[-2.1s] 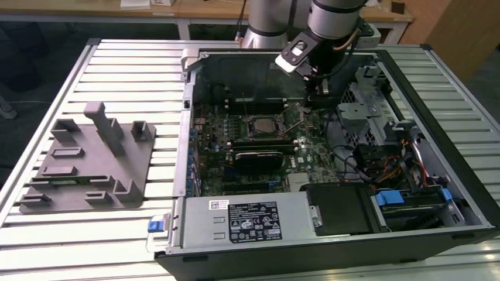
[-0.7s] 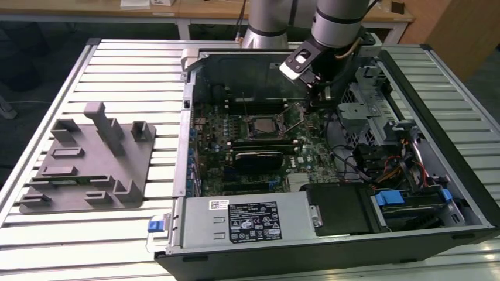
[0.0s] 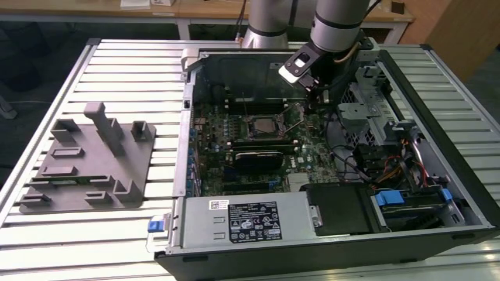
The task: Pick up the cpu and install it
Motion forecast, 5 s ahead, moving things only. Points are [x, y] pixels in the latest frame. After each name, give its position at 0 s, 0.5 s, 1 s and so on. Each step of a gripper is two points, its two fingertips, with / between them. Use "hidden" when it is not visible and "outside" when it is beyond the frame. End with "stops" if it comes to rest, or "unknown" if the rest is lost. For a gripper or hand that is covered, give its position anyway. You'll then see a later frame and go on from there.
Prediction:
metal CPU socket load plate: [292, 118] [292, 118] [290, 119] [283, 120] [277, 122] [271, 124] [265, 126] stops
gripper: [308, 115]/[308, 115] [308, 115]/[308, 115] [306, 115]/[306, 115] [301, 115]/[301, 115] [294, 115]/[294, 115] [288, 115]/[288, 115] [282, 116]/[282, 115] [280, 116]/[280, 116] [280, 116]/[280, 116] [278, 116]/[278, 116] [275, 118]/[275, 118]

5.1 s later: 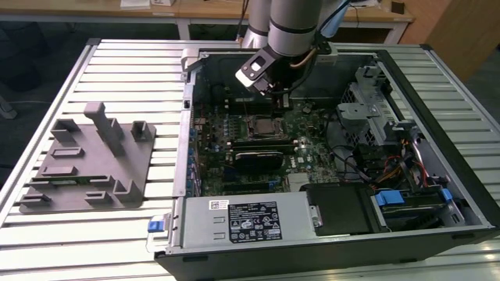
gripper: [275, 119]/[275, 119] [273, 121]/[273, 121] [269, 122]/[269, 122] [265, 123]/[265, 123] stops

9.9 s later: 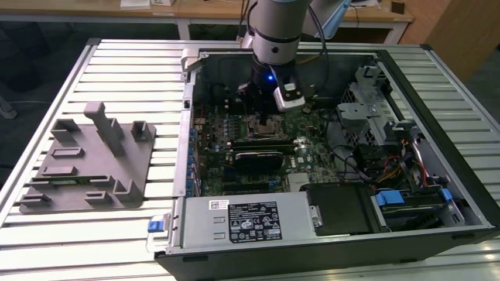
gripper: [263, 125]/[263, 125] [263, 125]/[263, 125] [263, 125]/[263, 125] [263, 125]/[263, 125] [263, 126]/[263, 126] [261, 127]/[261, 127] [259, 128]/[259, 128] [256, 128]/[256, 128] stops

